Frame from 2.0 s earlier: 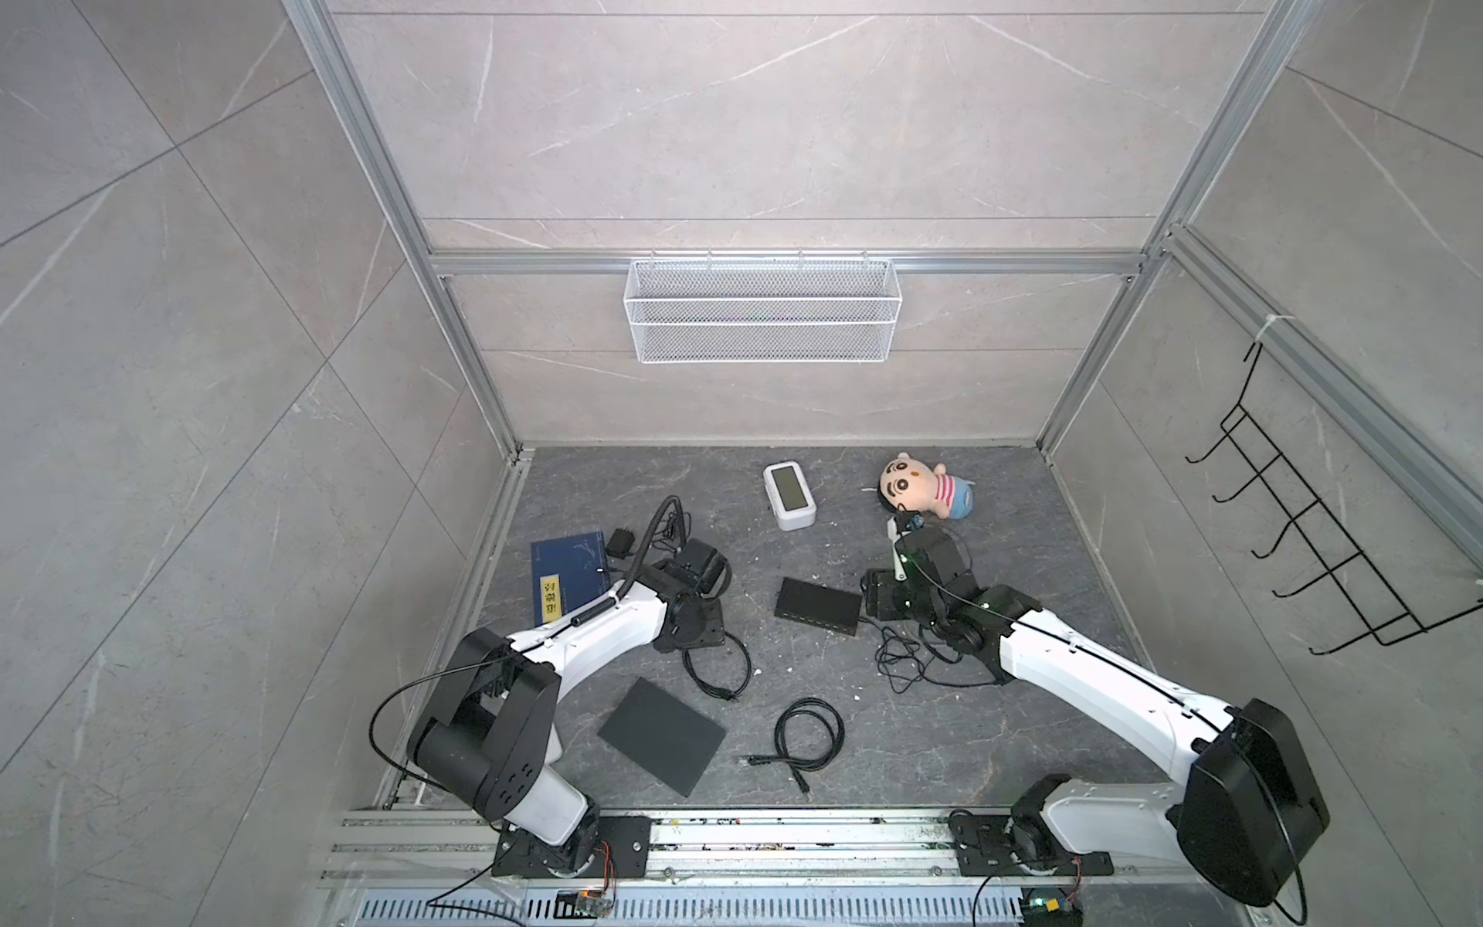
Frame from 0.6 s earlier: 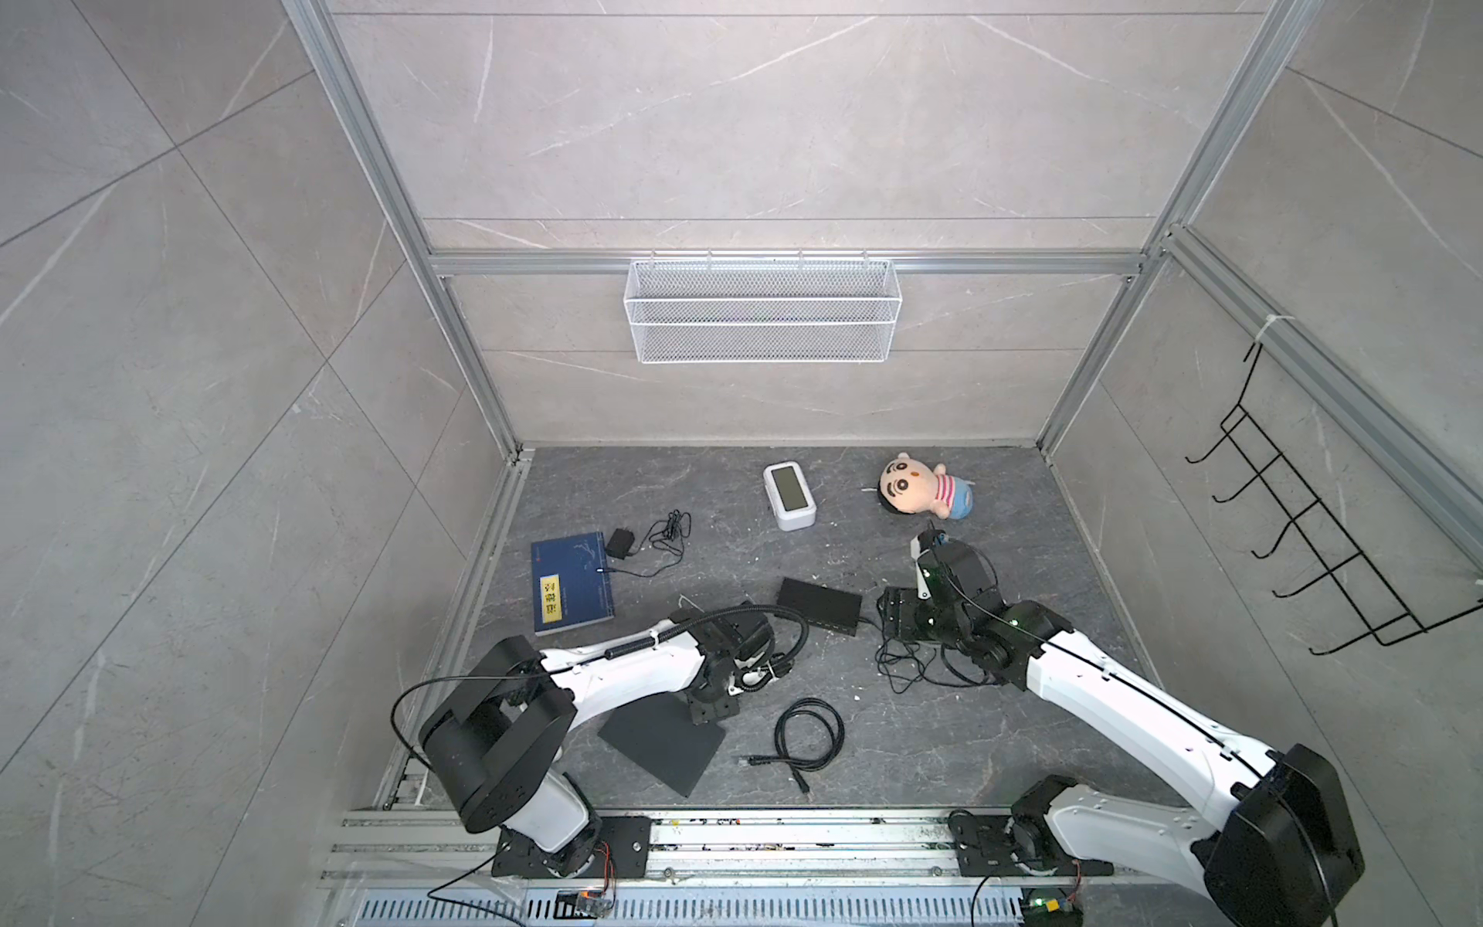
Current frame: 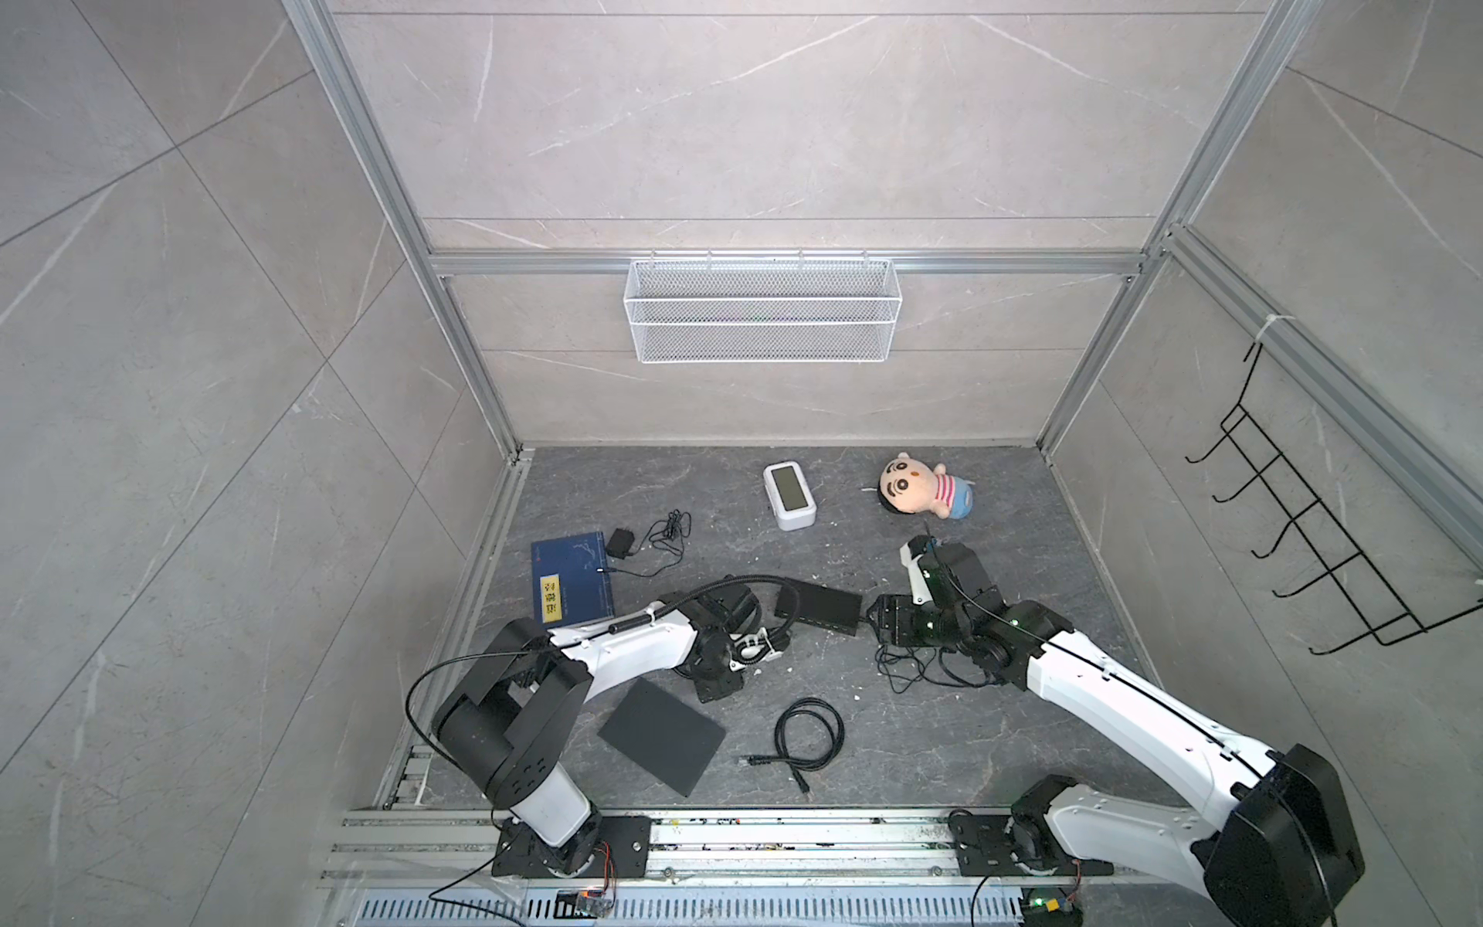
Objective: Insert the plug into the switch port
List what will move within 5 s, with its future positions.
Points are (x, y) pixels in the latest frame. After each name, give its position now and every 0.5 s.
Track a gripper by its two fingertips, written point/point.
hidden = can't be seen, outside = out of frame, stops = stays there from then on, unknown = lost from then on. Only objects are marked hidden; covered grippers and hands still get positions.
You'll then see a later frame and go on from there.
left gripper: (790, 640)/(783, 630) (804, 575)/(797, 565) (807, 568)/(800, 559) (809, 566)/(802, 557) (809, 567)/(802, 558) (809, 567)/(802, 558) (809, 564)/(802, 556) (801, 575)/(794, 566) (807, 585)/(800, 576) (811, 566)/(802, 557) (813, 572)/(804, 563)
right gripper: (878, 616)/(885, 603) (837, 626)/(841, 610) (807, 614)/(811, 598) (788, 609)/(793, 593) (783, 608)/(788, 593) (781, 607)/(786, 593) (781, 607)/(786, 593) (779, 609)/(783, 595) (788, 609)/(793, 595) stops

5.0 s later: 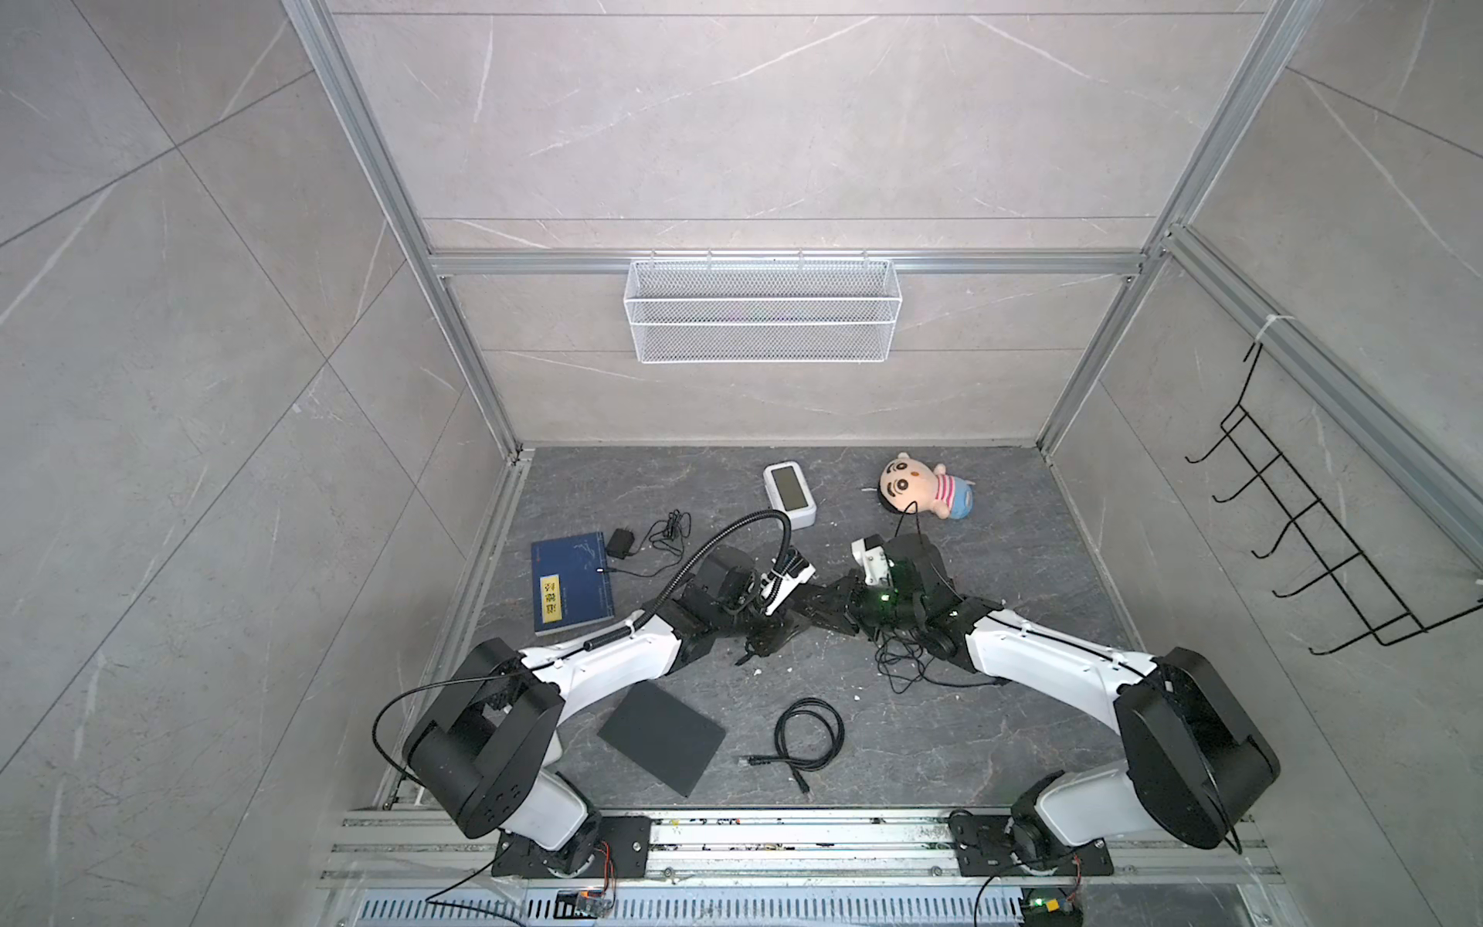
black ethernet cable: (772, 633) (772, 627) (763, 630) (752, 635) (742, 639) (742, 637) (743, 635) (744, 632) (741, 630) stops

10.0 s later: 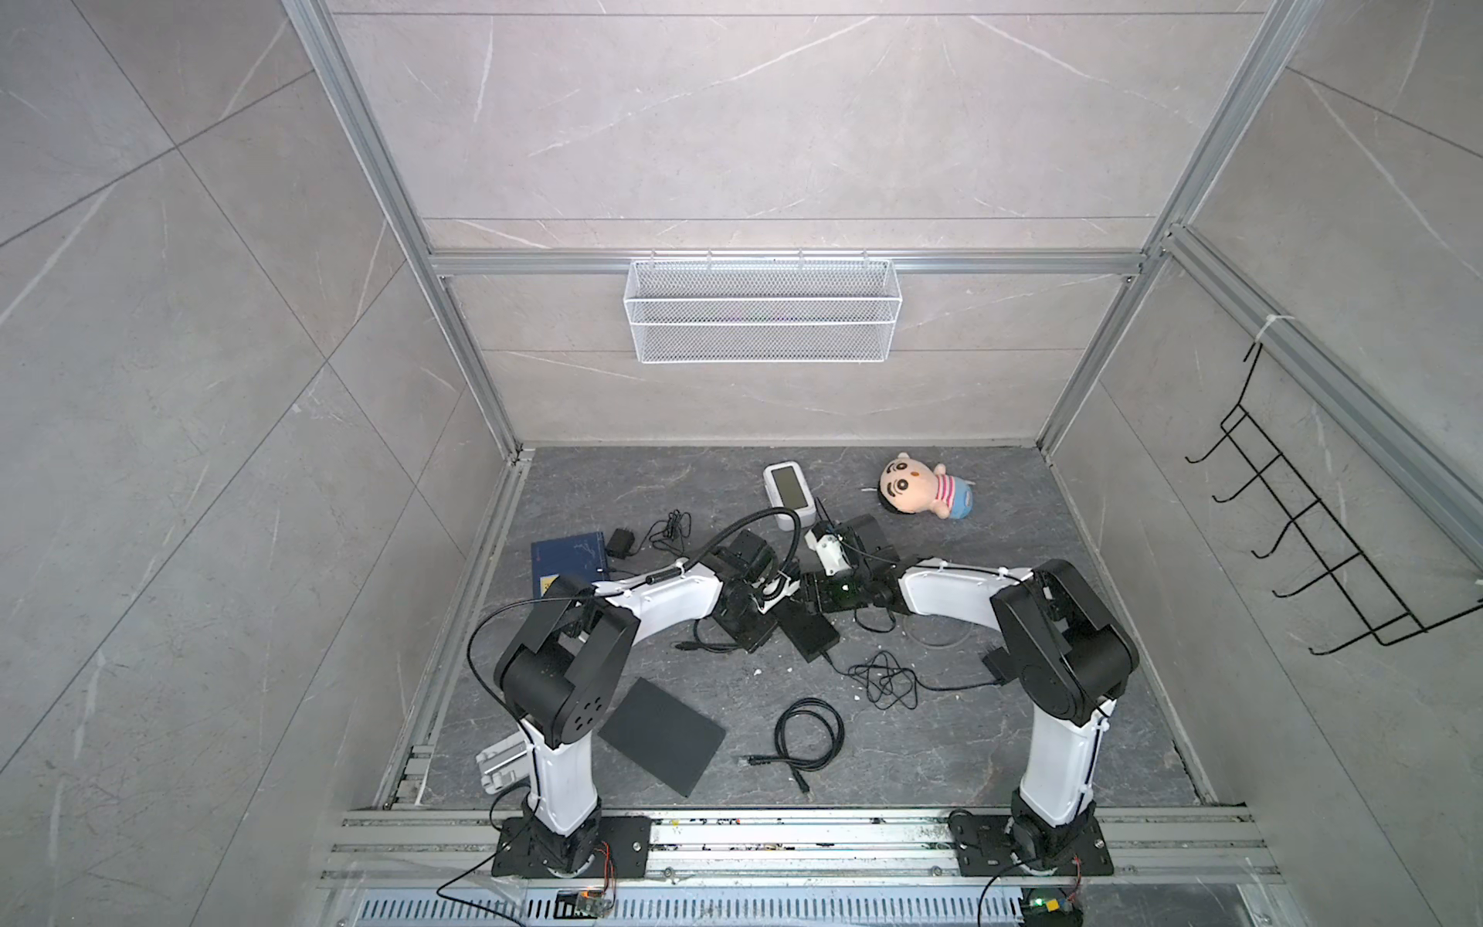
left gripper: (797, 586)/(788, 577) (799, 584)/(790, 575) (804, 579)/(795, 572) (804, 603)/(795, 594) (806, 598)/(797, 589) (806, 589)/(797, 582) (809, 591)/(799, 584) (813, 596)/(804, 589) (823, 599)/(814, 587) stops
right gripper: (802, 603)/(809, 584) (804, 603)/(811, 584) (806, 603)/(813, 584) (806, 604)/(813, 586) (810, 608)/(816, 589) (811, 610)/(818, 591) (813, 610)/(820, 591) (820, 612)/(827, 593) (833, 618)/(837, 600) stops

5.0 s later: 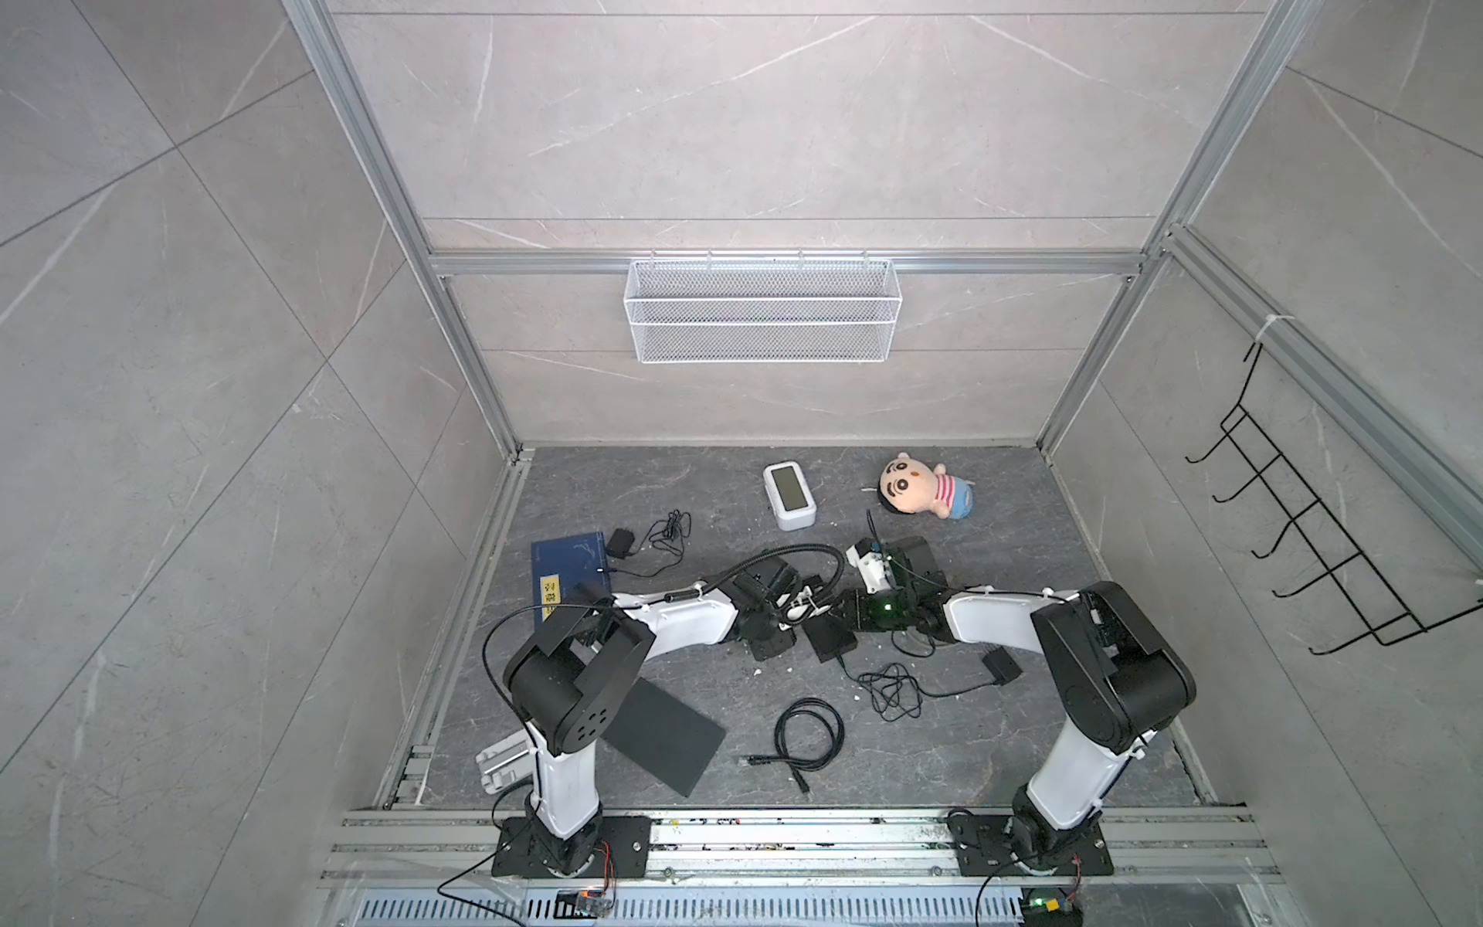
black network switch: (825, 621) (825, 621) (823, 621) (822, 614) (820, 594) stops
left gripper: (830, 607)/(820, 579) (830, 605)/(818, 579) (830, 603)/(818, 579) (830, 593)/(817, 574) (832, 578)/(818, 563) (841, 596)/(828, 581) (823, 667)/(811, 653) (825, 660)/(814, 646) (824, 648)/(813, 634) (821, 641)/(809, 627) (800, 632)/(789, 619)
right gripper: (837, 619)/(839, 600) (834, 619)/(837, 600) (832, 621)/(834, 603) (834, 621)/(837, 603) (846, 624)/(849, 607) (865, 633)/(870, 617) (893, 642)/(898, 626) (906, 633)/(911, 617) (906, 623)/(911, 607) (902, 614)/(909, 597) (903, 611)/(910, 595)

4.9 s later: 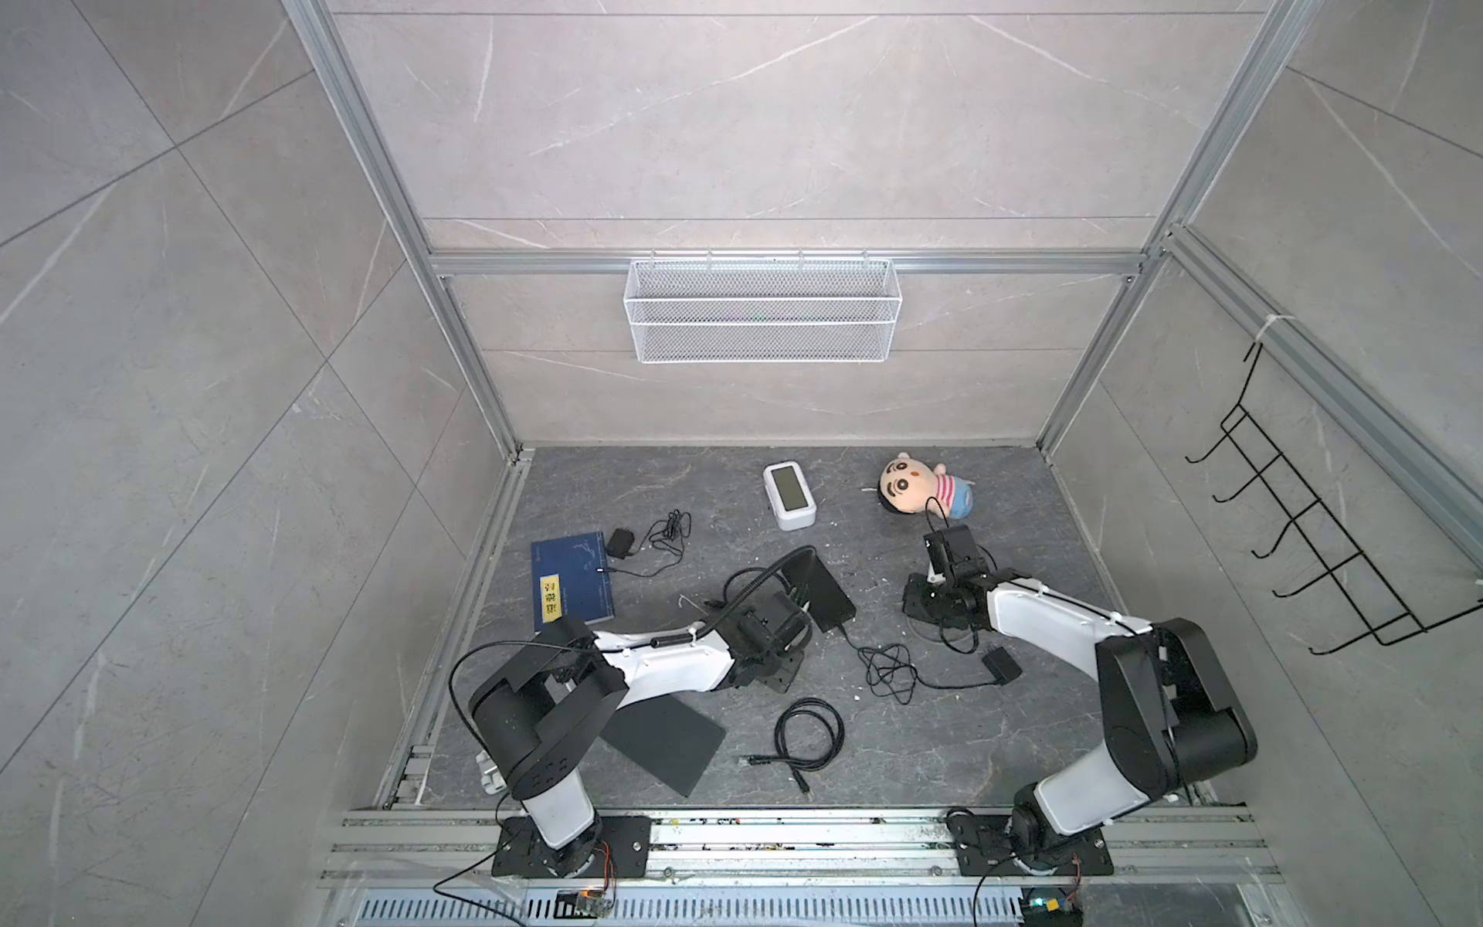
thin grey ethernet cable: (707, 612) hidden hidden hidden hidden hidden (756, 677) (757, 679) (771, 673) (781, 659) (783, 657)
left gripper: (806, 635)/(795, 621) (777, 620)/(764, 610) (768, 616)/(754, 607) (752, 613)/(738, 605) (727, 611)/(713, 605) (711, 610)/(698, 606) (729, 616)/(720, 609) (782, 614)/(775, 608) (800, 610)/(793, 603) (807, 600)/(800, 593) (809, 599)/(802, 593)
right gripper: (904, 612)/(911, 596) (898, 608)/(905, 592) (895, 616)/(902, 599) (883, 610)/(890, 594) (799, 644)/(807, 629) (735, 671)/(745, 657) (775, 646)/(782, 632) (830, 643)/(835, 627) (836, 642)/(840, 626) (825, 625)/(831, 607) (821, 623)/(828, 604)

